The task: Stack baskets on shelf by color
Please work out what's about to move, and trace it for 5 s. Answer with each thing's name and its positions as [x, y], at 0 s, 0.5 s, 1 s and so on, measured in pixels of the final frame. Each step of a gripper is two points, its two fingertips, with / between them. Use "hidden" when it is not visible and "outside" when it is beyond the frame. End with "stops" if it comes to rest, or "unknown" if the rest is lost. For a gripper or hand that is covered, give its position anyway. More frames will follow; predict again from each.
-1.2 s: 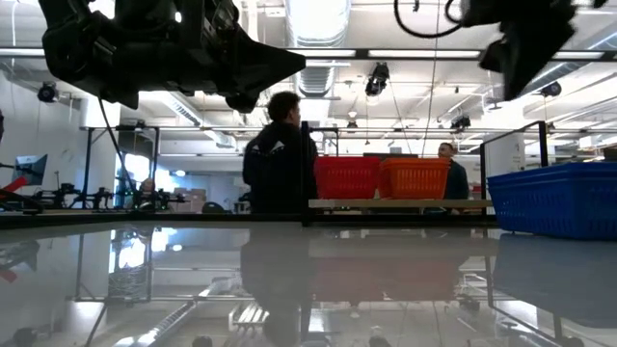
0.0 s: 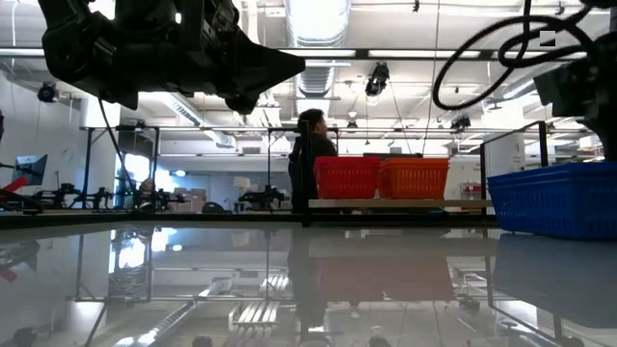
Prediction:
stack of blue plastic baskets: [567, 200] [569, 189] [494, 84] [463, 98] [474, 130] [481, 156] [484, 169] [485, 173] [485, 175] stops
robot's right gripper: outside outside [530, 85]/[530, 85] [480, 93]/[480, 93] [492, 122]/[491, 122] [496, 149]/[496, 149] [494, 163]/[494, 162] [490, 167]/[490, 167] [491, 168]/[489, 167] [492, 168]/[488, 166] [493, 145]/[489, 143]

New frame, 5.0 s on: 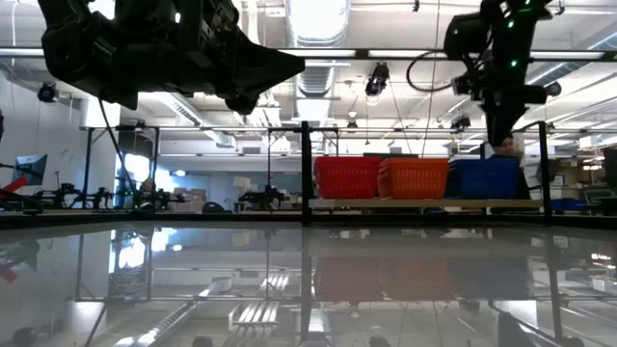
robot's left gripper: [303, 64]/[303, 64] [303, 64]/[303, 64] [259, 59]/[259, 59] [199, 68]/[199, 67] [189, 70]/[189, 70] [171, 83]/[171, 83] [163, 106]/[163, 105] stops
robot's right gripper: [493, 145]/[489, 143] [455, 100]/[455, 101] [413, 78]/[413, 78] [452, 77]/[452, 77] [479, 97]/[479, 97] [475, 110]/[475, 110] [469, 125]/[469, 125] [469, 150]/[469, 150] stops

